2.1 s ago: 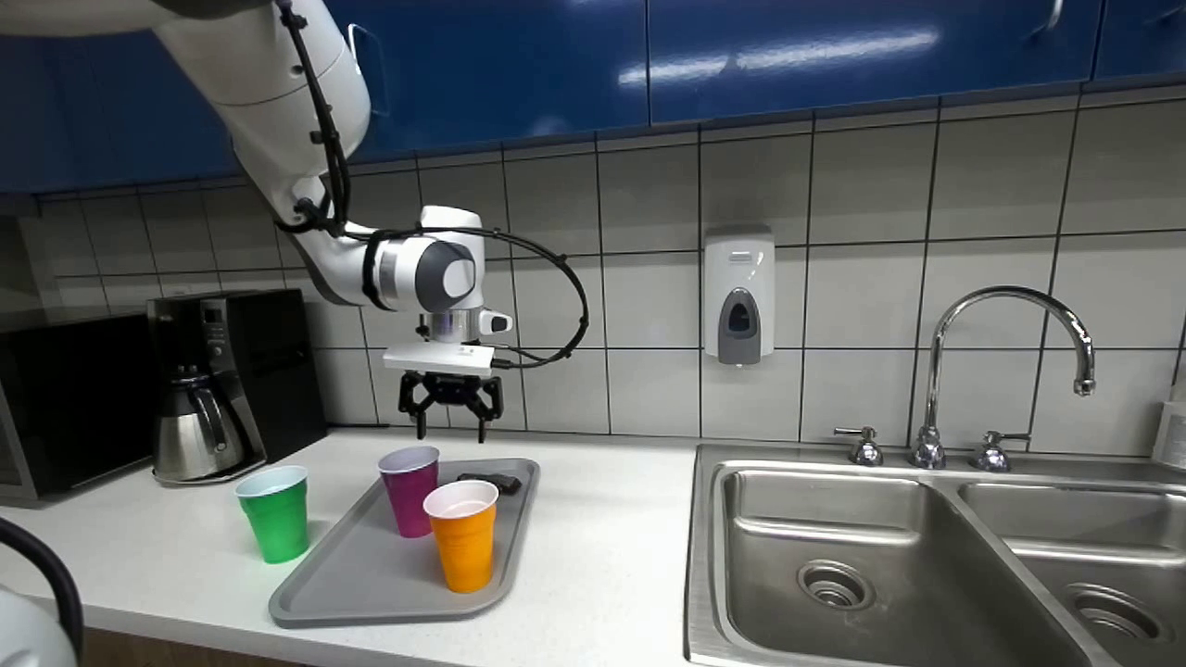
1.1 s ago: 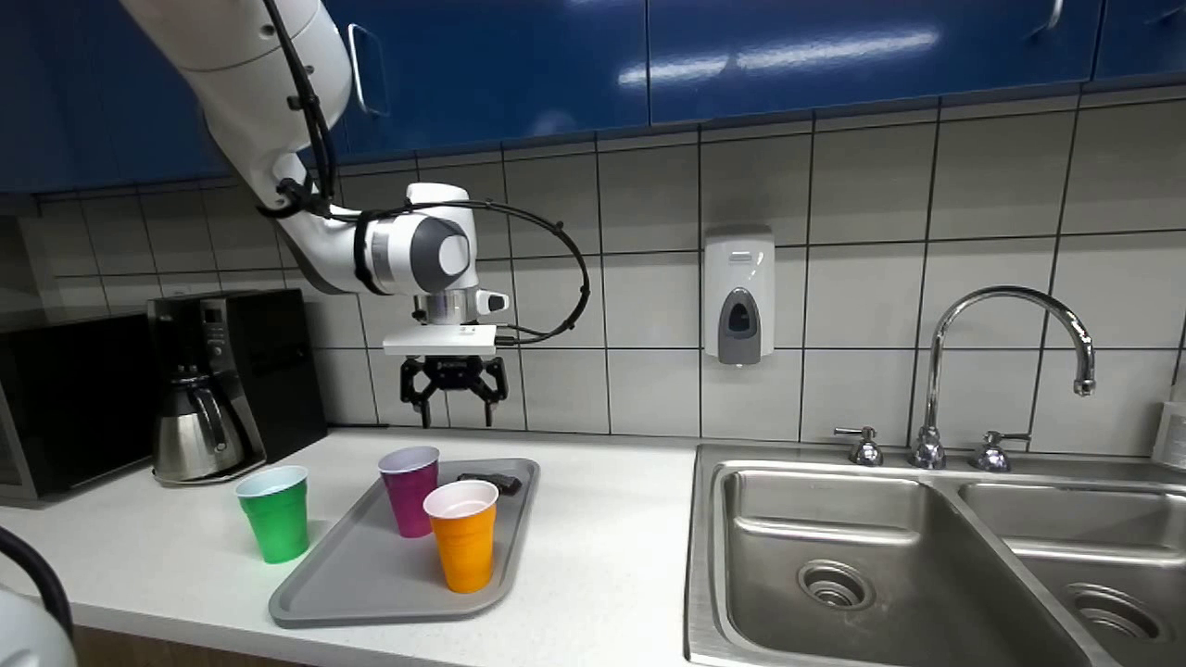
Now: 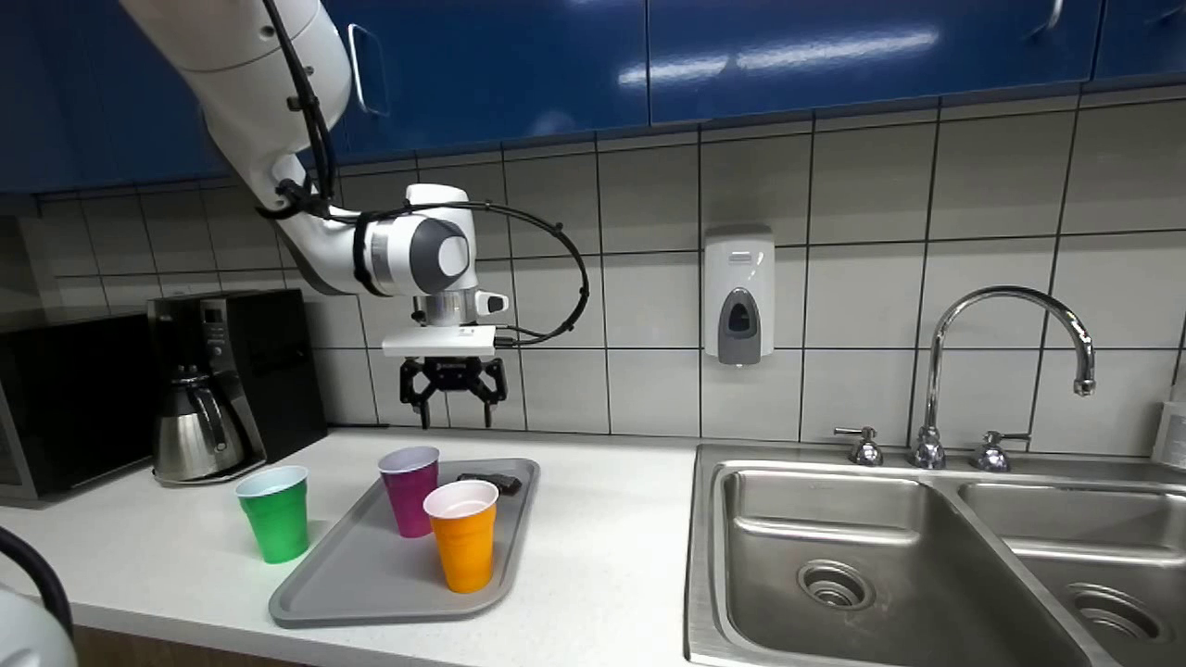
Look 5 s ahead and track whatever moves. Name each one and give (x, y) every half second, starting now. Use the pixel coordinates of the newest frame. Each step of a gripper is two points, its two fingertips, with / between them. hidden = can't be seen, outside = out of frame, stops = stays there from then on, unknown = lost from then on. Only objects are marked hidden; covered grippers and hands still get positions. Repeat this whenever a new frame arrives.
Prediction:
gripper: (488, 425)/(430, 428) (475, 420)/(418, 424) (448, 419)/(390, 425) (426, 420)/(366, 427) (407, 424)/(345, 433) (385, 435)/(323, 442) (370, 447)/(306, 453) (350, 454)/(286, 458) (340, 465)/(276, 468) (331, 474)/(268, 476) (329, 483)/(268, 484)

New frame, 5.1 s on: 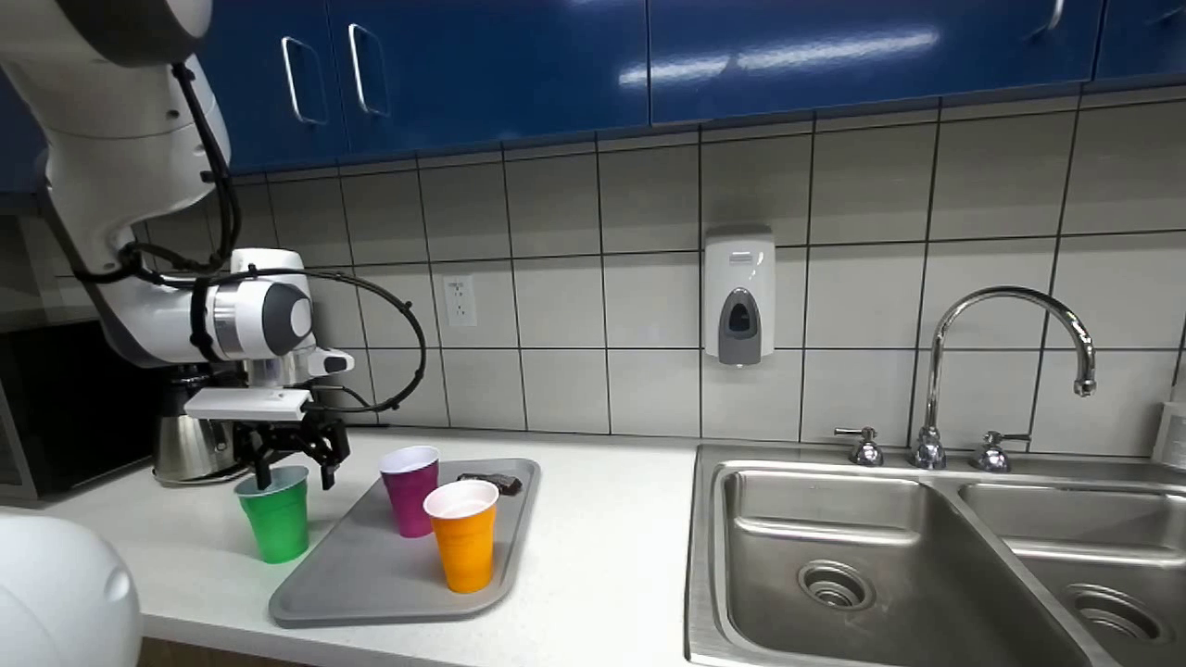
green plastic cup: (276, 513) (273, 513) (261, 511) (261, 511) (268, 487) (279, 466) (299, 475) (320, 485) (334, 496) (330, 510) (326, 523)
gripper: (329, 485)/(269, 486) (312, 493)/(276, 494) (291, 498)/(290, 498) (291, 497)/(290, 497) (291, 468)/(290, 468) (309, 454)/(308, 454) (328, 461)/(326, 461) (353, 471)/(351, 471) (366, 482)/(365, 482) (362, 494)/(361, 494) (358, 508)/(356, 508)

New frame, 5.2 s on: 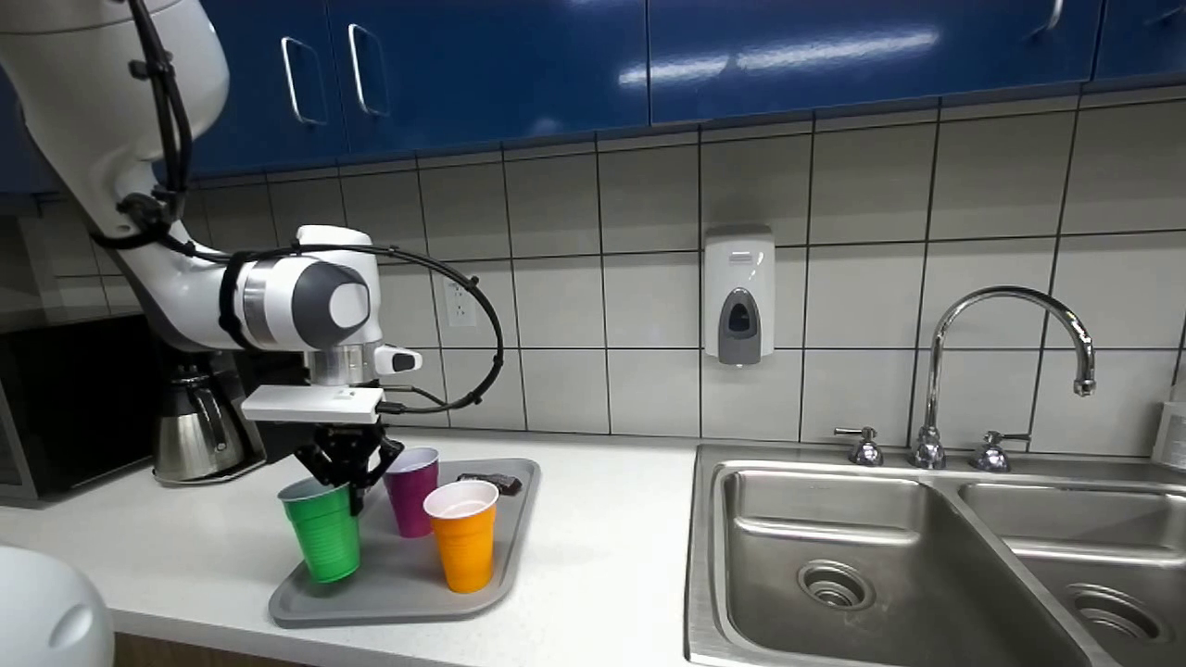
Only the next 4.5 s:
gripper: (357, 511)/(355, 511) (353, 514)/(351, 514) (353, 519)/(351, 519) (353, 523)/(351, 523) (365, 527)/(337, 526) (383, 522)/(318, 521) (385, 508)/(317, 507) (386, 482)/(318, 482) (402, 454)/(334, 453) (425, 435)/(359, 432)

